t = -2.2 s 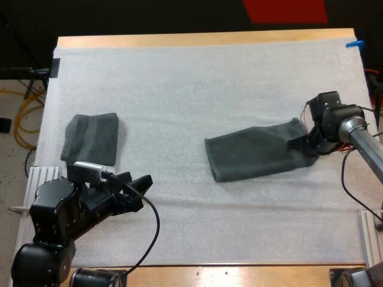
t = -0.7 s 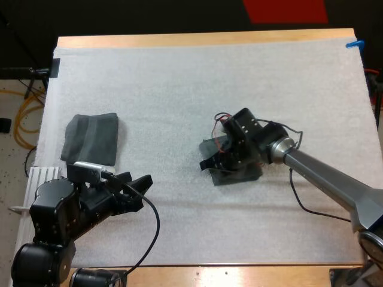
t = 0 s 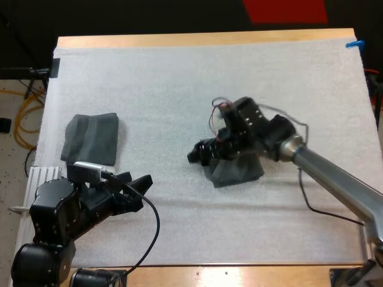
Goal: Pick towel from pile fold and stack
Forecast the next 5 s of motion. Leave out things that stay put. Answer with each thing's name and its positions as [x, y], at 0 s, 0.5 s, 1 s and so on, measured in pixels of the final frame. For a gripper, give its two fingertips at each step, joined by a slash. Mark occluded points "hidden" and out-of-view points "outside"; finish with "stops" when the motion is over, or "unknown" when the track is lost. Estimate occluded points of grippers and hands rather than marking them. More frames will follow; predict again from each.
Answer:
robot's left gripper: [133, 177]/[150, 177] [135, 180]/[152, 180] [140, 183]/[155, 184] [140, 183]/[155, 184] [141, 185]/[156, 186] stops
robot's right gripper: [196, 156]/[219, 139] [228, 127]/[262, 107] [263, 114]/[288, 105] [253, 129]/[266, 122] [245, 139]/[256, 131] [241, 146]/[252, 138] [235, 139]/[240, 134] [230, 132]/[231, 132] [222, 131]/[222, 131] [213, 136]/[224, 120] [223, 123]/[237, 103]

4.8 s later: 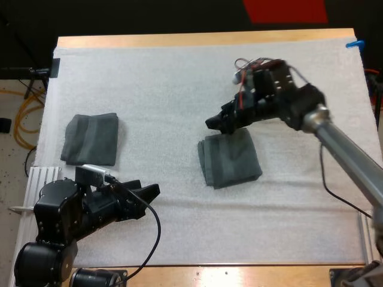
dark grey towel: [230, 158] [230, 158] [230, 158] [230, 158] [230, 158] [230, 158] [232, 157] [231, 156] [184, 144] [126, 130] [92, 123]
robot's left gripper: [142, 186]/[157, 187] [142, 186]/[157, 187] [140, 180]/[160, 179] [163, 162]/[184, 158] [184, 161]/[203, 151] [199, 173]/[219, 163] [225, 170]/[246, 159] [234, 166]/[236, 165] [177, 125]/[179, 125] [97, 119]/[99, 120] [93, 121]/[95, 120]
robot's right gripper: [213, 122]/[225, 103] [249, 141]/[266, 119] [276, 146]/[299, 124] [271, 152]/[295, 135] [268, 158]/[292, 143] stops

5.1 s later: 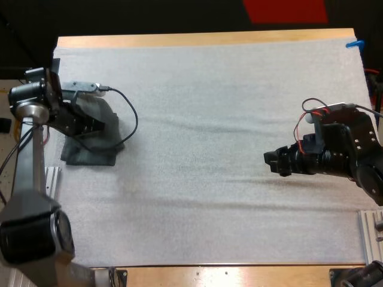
dark grey towel: [92, 124] [90, 130] [86, 133] [86, 139] stops
robot's left gripper: [95, 124]/[97, 124] [85, 130]/[87, 130] [69, 130]/[82, 131] [64, 120]/[78, 119] [90, 139]/[102, 137] [91, 135]/[103, 133] [85, 103]/[97, 100] [90, 110]/[102, 107] [65, 75]/[80, 72] [87, 72]/[103, 72] [92, 77]/[109, 79]
robot's right gripper: [268, 157]/[291, 142] [268, 157]/[291, 141] [266, 157]/[289, 141] [251, 154]/[270, 136] [245, 153]/[261, 134] [244, 152]/[260, 132] [244, 151]/[259, 131] [243, 148]/[258, 127] [244, 140]/[262, 121] [279, 101]/[302, 92] [359, 97]/outside

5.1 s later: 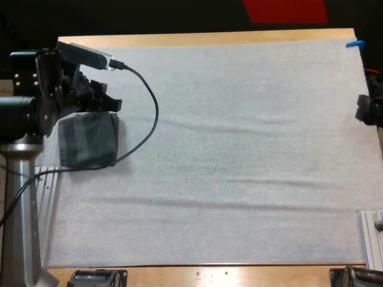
robot's left gripper: [90, 78]/[107, 81] [91, 110]/[109, 115] [60, 176]/[80, 178] [46, 228]/[67, 229] [61, 249]/[80, 248] [58, 234]/[76, 233] [77, 197]/[95, 199] [90, 199]/[106, 201] [90, 200]/[107, 202] [81, 200]/[97, 200] [81, 200]/[97, 200]
robot's right gripper: [364, 102]/outside [353, 114]/[382, 103] [365, 123]/outside [360, 168]/outside [363, 186]/outside [357, 196]/outside [365, 183]/outside [353, 193]/outside [345, 201]/[375, 194] stops

